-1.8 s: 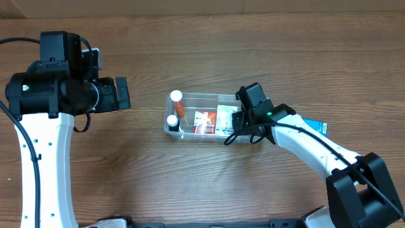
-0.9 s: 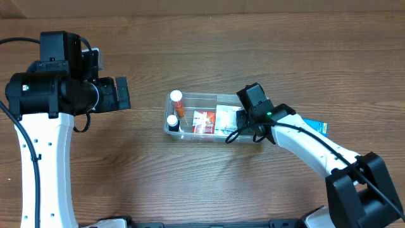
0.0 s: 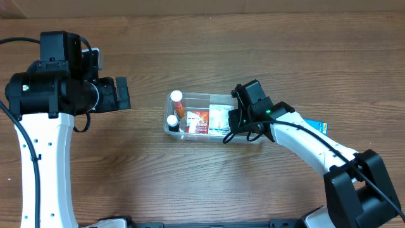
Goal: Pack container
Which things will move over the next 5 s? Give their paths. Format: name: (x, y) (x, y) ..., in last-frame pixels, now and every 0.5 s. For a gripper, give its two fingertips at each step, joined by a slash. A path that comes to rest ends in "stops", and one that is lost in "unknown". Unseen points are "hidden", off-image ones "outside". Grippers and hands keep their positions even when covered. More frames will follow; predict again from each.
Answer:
blue box: (312, 138) (312, 138) (312, 138) (312, 138) (312, 138) (312, 138) (314, 139) (309, 134) (287, 115) (261, 113) (253, 119)
robot's right gripper: (233, 122)/(236, 121) (238, 124)/(240, 123) (267, 98)/(302, 100) (303, 122)/(334, 133) (298, 134)/(328, 142) (298, 143)/(327, 150) (300, 140)/(326, 146) (301, 137)/(323, 143) (286, 114)/(313, 116) (244, 116)/(268, 117) (239, 120)/(263, 121)

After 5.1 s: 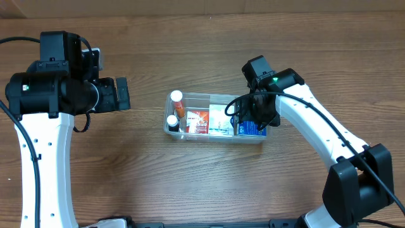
robot's left gripper: (91, 104)/(128, 97) (91, 105)/(128, 98) (91, 105)/(128, 98) (90, 96)/(128, 90) (85, 91)/(126, 89) (94, 159)/(132, 156) (100, 174)/(136, 168) stops
robot's right gripper: (239, 120)/(263, 121) (238, 120)/(264, 122) (240, 110)/(267, 111) (306, 43)/(341, 58) (324, 64)/(360, 82) (314, 133)/(347, 148) (312, 134)/(345, 150) (301, 126)/(340, 123) (292, 126)/(329, 120) (285, 131)/(319, 126) (285, 131)/(319, 126)

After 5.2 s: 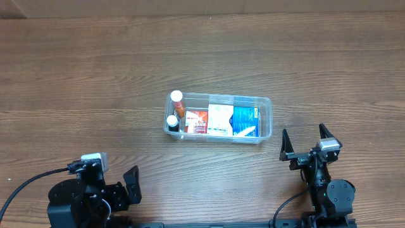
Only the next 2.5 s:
robot's left gripper: (100, 174)/(136, 169) (105, 152)/(139, 150) (98, 128)/(136, 129) (102, 136)/(136, 134) stops

